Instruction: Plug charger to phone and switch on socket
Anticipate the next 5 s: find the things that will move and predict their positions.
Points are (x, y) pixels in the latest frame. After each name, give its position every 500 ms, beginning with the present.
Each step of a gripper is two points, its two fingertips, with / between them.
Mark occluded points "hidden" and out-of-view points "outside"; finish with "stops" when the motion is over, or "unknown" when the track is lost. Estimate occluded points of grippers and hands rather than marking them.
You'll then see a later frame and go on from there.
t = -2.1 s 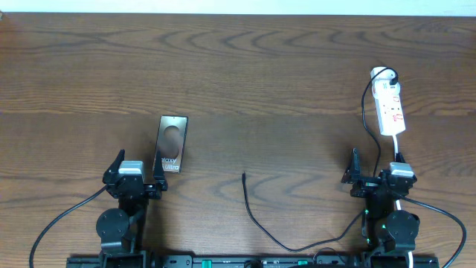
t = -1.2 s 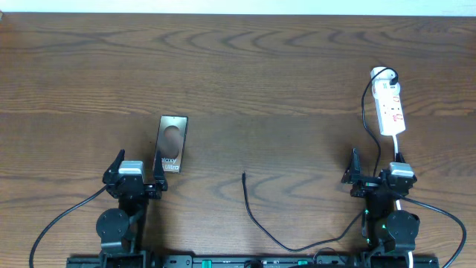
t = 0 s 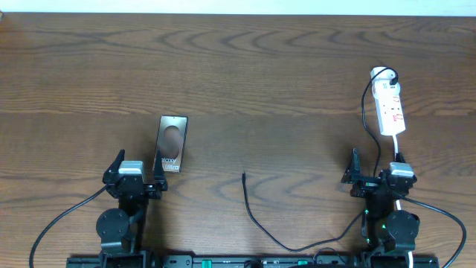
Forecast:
robot's left gripper: (126, 151)/(159, 153) (126, 151)/(159, 153) (126, 151)/(159, 153) (126, 151)/(159, 153) (126, 151)/(159, 153) (126, 151)/(159, 153) (125, 151)/(158, 152) (111, 118)/(148, 119) (127, 122)/(158, 122) (125, 128)/(163, 127) (142, 139)/(178, 140)

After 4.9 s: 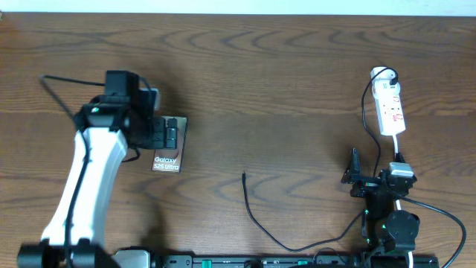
robot's left gripper: (138, 136)/(175, 137) (149, 147)/(183, 147) (153, 142)/(186, 143) (152, 138)/(186, 140) (154, 143)/(187, 145) stops

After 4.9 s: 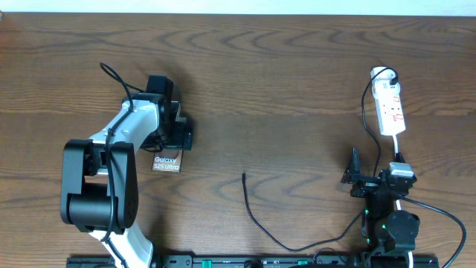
Galaxy smartphone: (170, 144) (170, 144) (170, 144) (170, 144) (170, 144) (185, 138) (203, 126) (220, 106) (233, 92) stops
robot's left gripper: (156, 145)/(186, 147) (158, 145)/(184, 147) (158, 145)/(183, 147) (158, 145)/(183, 147) (158, 148)/(183, 149) (161, 138)/(187, 139) (203, 128)/(221, 119) (228, 105)/(234, 81) (233, 105)/(234, 74) stops

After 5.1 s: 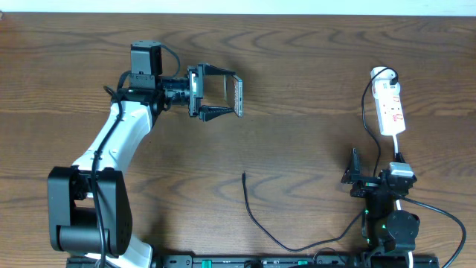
Galaxy smartphone: (234, 92) (234, 92) (234, 92) (234, 92) (234, 92) (229, 87) (218, 91) (200, 107) (200, 106) (200, 106) (206, 107)
robot's left gripper: (233, 106)/(234, 75) (233, 106)/(234, 75) (233, 106)/(234, 75) (233, 106)/(234, 75) (233, 106)/(234, 75) (232, 103)/(233, 72) (208, 106)/(217, 82) (193, 115)/(204, 92) (194, 116)/(204, 91) (195, 116)/(202, 91) (197, 117)/(203, 91)
robot's right gripper: (355, 150)/(396, 155) (355, 150)/(396, 155) (355, 150)/(396, 155) (355, 150)/(396, 155) (355, 150)/(396, 155) (355, 150)/(396, 155) (355, 150)/(396, 155) (356, 149)/(397, 154) (363, 142)/(404, 146) (338, 91)/(373, 91) (278, 73)/(292, 80)

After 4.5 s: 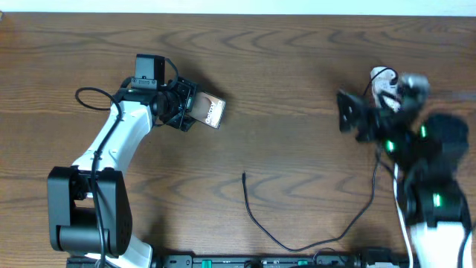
Galaxy smartphone: (200, 106) (206, 107) (212, 108) (224, 110) (233, 110) (237, 108) (257, 87) (244, 61) (244, 54) (247, 58) (227, 71)
robot's left gripper: (195, 116)/(202, 91) (197, 117)/(203, 91) (208, 120)/(214, 94) (220, 122)/(226, 95) (233, 122)/(239, 95) (232, 123)/(239, 93) (233, 111)/(239, 78) (221, 94)/(224, 61) (223, 75)/(223, 42) (222, 73)/(223, 41) (215, 62)/(218, 47)
robot's right gripper: (338, 91)/(373, 91) (278, 73)/(292, 80) (237, 101)/(251, 106) (223, 111)/(239, 112) (232, 112)/(240, 113) (237, 112)/(237, 112) (262, 88)/(262, 89) (249, 64)/(249, 65) (249, 57)/(249, 57) (249, 61)/(249, 61) (228, 73)/(228, 73)

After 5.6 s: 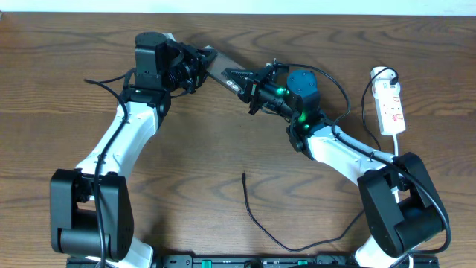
Galaxy smartphone: (225, 71) (224, 71) (199, 71) (157, 78) (138, 83) stops
robot's left gripper: (214, 56)/(215, 52) (214, 55)/(214, 53) (184, 50)/(184, 49) (147, 57)/(147, 56) (134, 58)/(134, 58) stops
robot's right gripper: (226, 74)/(226, 74) (226, 69)/(224, 79) (245, 50)/(242, 79) (242, 89)/(256, 107) (230, 154)/(264, 157) (232, 175)/(267, 176) (251, 182)/(254, 182) (247, 182)/(257, 182) (246, 181)/(253, 182) (248, 176)/(252, 177) (226, 168)/(226, 168)

